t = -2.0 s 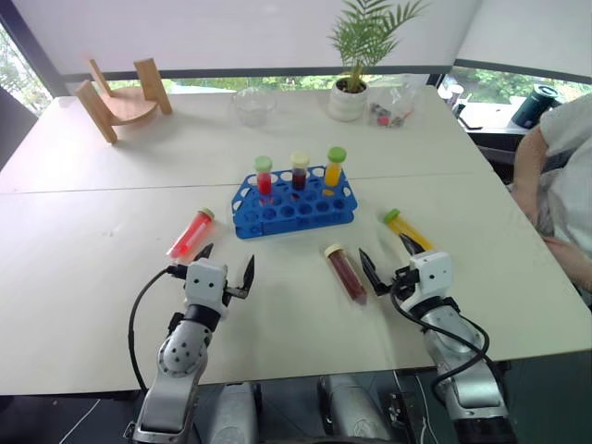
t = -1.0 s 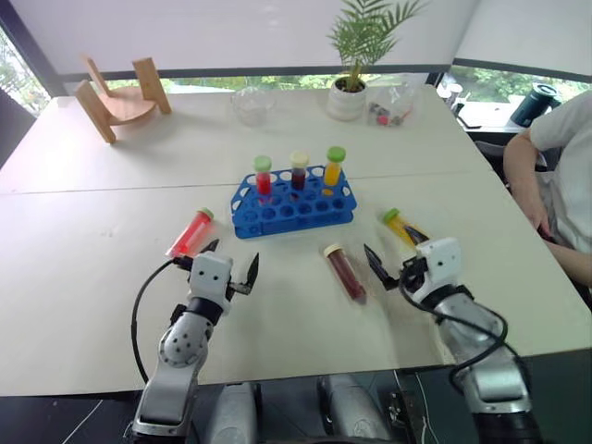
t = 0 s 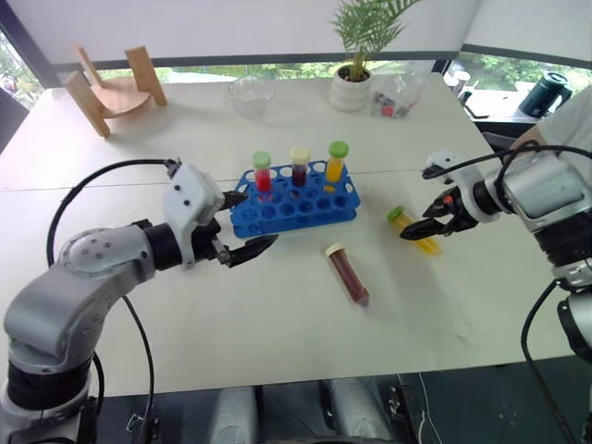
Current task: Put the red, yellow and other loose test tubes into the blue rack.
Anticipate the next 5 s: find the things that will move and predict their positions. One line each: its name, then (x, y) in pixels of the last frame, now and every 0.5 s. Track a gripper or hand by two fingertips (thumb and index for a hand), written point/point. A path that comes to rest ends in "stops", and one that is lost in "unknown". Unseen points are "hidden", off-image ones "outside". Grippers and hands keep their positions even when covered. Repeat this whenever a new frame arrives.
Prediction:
yellow test tube with green cap: (414, 231) (414, 231) (411, 232) (385, 173) (352, 143) (343, 161) (336, 184) (337, 191) stops
brown test tube with cream cap: (347, 274) (347, 274) (347, 274) (347, 274) (346, 273) (343, 273) (341, 272) (341, 272) (343, 271) (336, 249) (311, 197)
left gripper: (249, 196)/(278, 236) (246, 202)/(273, 241) (240, 195)/(264, 237) (227, 195)/(243, 237) (223, 188)/(238, 231) (225, 187)/(240, 231) (227, 186)/(242, 230) (233, 203)/(246, 247) (242, 212)/(253, 257) (238, 210)/(249, 254) (223, 209)/(237, 250)
right gripper: (400, 236)/(423, 216) (386, 240)/(412, 216) (395, 233)/(407, 219) (370, 169)/(390, 160) (341, 134)/(366, 131) (332, 153)/(355, 150) (320, 176)/(346, 166) (338, 228)/(363, 203) (332, 266)/(352, 244) (317, 243)/(337, 227) (295, 184)/(318, 174)
hand on the left: outside outside outside outside (532, 187)/(528, 205) (526, 184)/(523, 203) (522, 181)/(519, 201) (525, 182)/(523, 202) outside (521, 184)/(518, 203) (520, 184)/(517, 203)
hand on the right: outside outside outside outside (517, 180)/(513, 186) (511, 177)/(508, 183) (506, 175)/(503, 180) (510, 177)/(507, 182) outside (505, 179)/(503, 184) outside

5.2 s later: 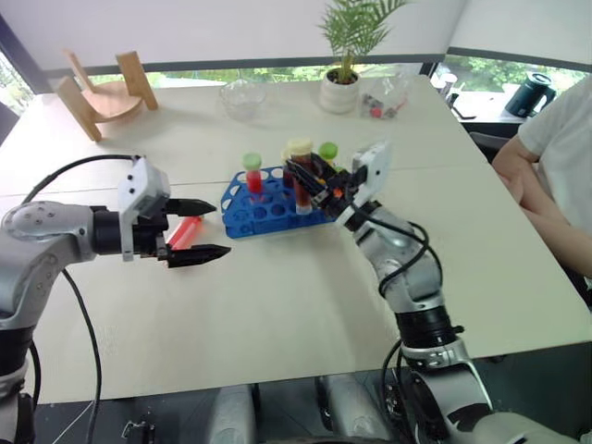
brown test tube with cream cap: (302, 177) (297, 177) (296, 179) (297, 189) (298, 197) (300, 197) (304, 198) stops
red test tube with green cap: (183, 235) (183, 235) (183, 235) (183, 235) (182, 235) (183, 234) (186, 231) (195, 220) (258, 182) (270, 181) (273, 186)
left gripper: (217, 209)/(232, 249) (215, 205)/(229, 247) (212, 202)/(228, 244) (213, 201)/(229, 243) (196, 204)/(218, 238) (182, 213)/(205, 232) (199, 218)/(211, 228) (205, 201)/(215, 209) (251, 154)/(273, 162) (263, 157)/(286, 164) (267, 163)/(289, 169)
right gripper: (286, 160)/(311, 153) (283, 161)/(307, 156) (283, 164)/(306, 160) (277, 178)/(307, 169) (287, 215)/(314, 185) (314, 260)/(320, 206) (319, 271)/(316, 209) (321, 265)/(321, 204) (319, 248)/(325, 190) (318, 246)/(327, 190) (318, 245)/(330, 189)
hand on the left: (520, 184)/(517, 203) (520, 184)/(517, 203) (521, 184)/(518, 203) (521, 184)/(518, 203) (520, 184)/(517, 203) (519, 183)/(516, 203) outside outside outside (531, 191)/(525, 207) outside
hand on the right: outside (504, 178)/(502, 183) (505, 179)/(503, 184) (505, 179)/(503, 184) (504, 178)/(502, 183) (503, 177)/(501, 182) outside outside outside (515, 186)/(513, 191) outside

